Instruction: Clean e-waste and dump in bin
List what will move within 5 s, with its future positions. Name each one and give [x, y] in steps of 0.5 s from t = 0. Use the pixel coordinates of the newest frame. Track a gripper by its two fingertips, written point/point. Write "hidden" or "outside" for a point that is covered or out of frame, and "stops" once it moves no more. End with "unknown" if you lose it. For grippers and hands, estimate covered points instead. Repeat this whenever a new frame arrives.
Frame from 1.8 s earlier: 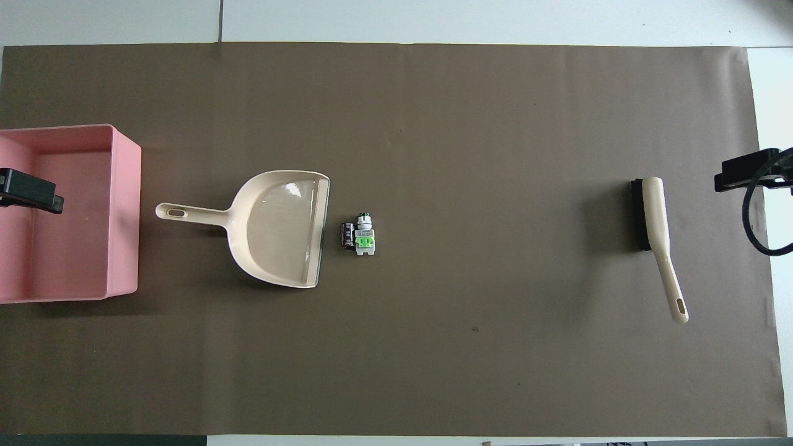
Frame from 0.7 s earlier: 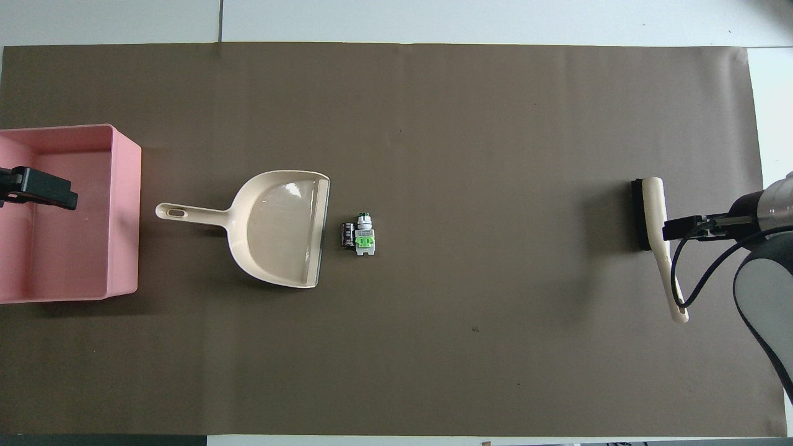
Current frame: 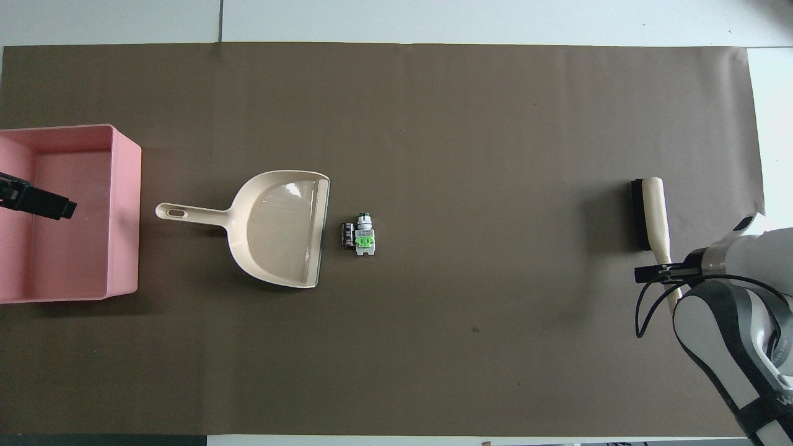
beige dustpan: [263, 227] [263, 227] [263, 227] [263, 227] [263, 227] [263, 227] [262, 220] [257, 216] [245, 217] stops
beige hand brush: [658, 242] [658, 242] [656, 241] [634, 219] [575, 215] [511, 223] [471, 232] [438, 243] [400, 247] [367, 255] [312, 259]
green push-button switch: [365, 234] [365, 234] [365, 234] [365, 234] [365, 234] [365, 234] [365, 234] [365, 234] [365, 234] [347, 238] [291, 239]
black capacitor: [348, 234] [348, 234] [348, 234] [348, 234] [348, 234] [348, 234] [348, 234] [348, 234] [348, 234] [326, 233] [274, 219]
robot's left gripper: [62, 208]/[1, 187] [116, 212]/[87, 164] [175, 227]/[164, 179] [199, 240]/[195, 195] [212, 238]/[209, 197] [210, 234]/[207, 197] [212, 226]/[210, 207] [204, 226]/[202, 210] [191, 225]/[190, 209] stops
robot's right gripper: [685, 273]/[639, 274] [685, 274]/[644, 274] [666, 272]/[654, 272] [659, 255]/[646, 255] [595, 247]/[582, 249] [509, 263]/[495, 264] [475, 276]/[462, 277] [453, 278]/[440, 278] [402, 282]/[390, 282] [378, 295]/[366, 296] [317, 301]/[304, 301]

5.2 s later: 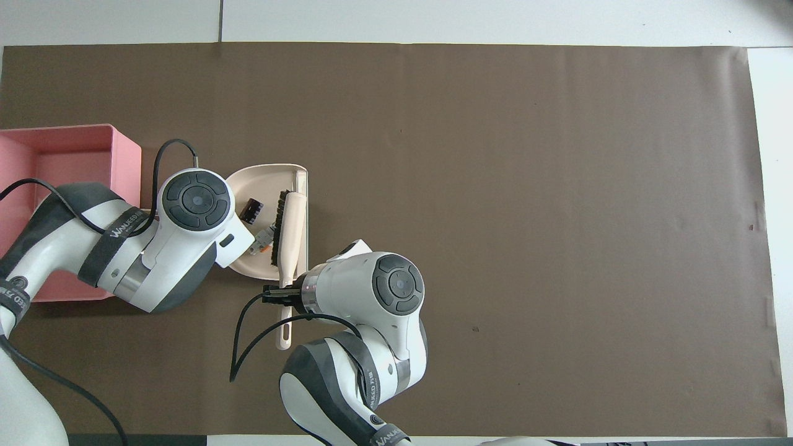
beige dustpan: [245, 221] [247, 222] [251, 225] [254, 219] [238, 205] [143, 181] [38, 178] [0, 193] [0, 202] [0, 197] [30, 193]
beige hand brush: [287, 259] [301, 256] [409, 246] [546, 224] [651, 221] [659, 233] [658, 241] [655, 250] [652, 259] stops
green push-button switch: [264, 238] [270, 240] [278, 243] [283, 236] [268, 222] [176, 200] [65, 199] [8, 213] [15, 223] [90, 212] [93, 213]
black capacitor: [252, 211] [275, 217] [295, 224] [259, 202] [230, 187] [137, 165] [30, 161] hidden [88, 221] hidden hidden
robot's left gripper: [192, 226]/[192, 209] [191, 227]/[191, 210] [201, 230]/[201, 214] [205, 228]/[205, 211] [187, 219]/[185, 202] [90, 200]/[87, 181] outside outside outside outside outside
robot's right gripper: [290, 297]/[277, 296] [276, 293]/[263, 292] [411, 287]/[397, 286] [556, 262]/[541, 261] [667, 256]/[654, 255] [674, 268]/[661, 268] [672, 274]/[659, 274] [668, 282]/[655, 282] [674, 284]/[652, 285] [695, 267]/[648, 271] [748, 210]/[685, 211]

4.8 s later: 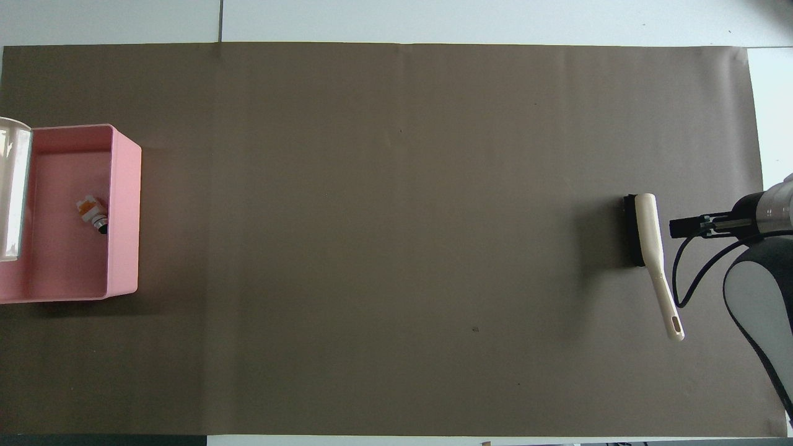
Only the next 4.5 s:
beige dustpan: [0, 188] [93, 203] [219, 227] [242, 231] [253, 233] stops
robot's left gripper: outside [6, 193]/[11, 172] [165, 224]/[167, 207] [191, 233]/[193, 216] [201, 236]/[203, 215] [167, 247]/[151, 201] [142, 234]/[94, 210] [94, 203]/[35, 200] [39, 206]/outside [52, 205]/outside
robot's right gripper: [731, 224]/[675, 229] outside/[738, 199] outside/[748, 193] outside/[744, 195] outside/[744, 200] stops

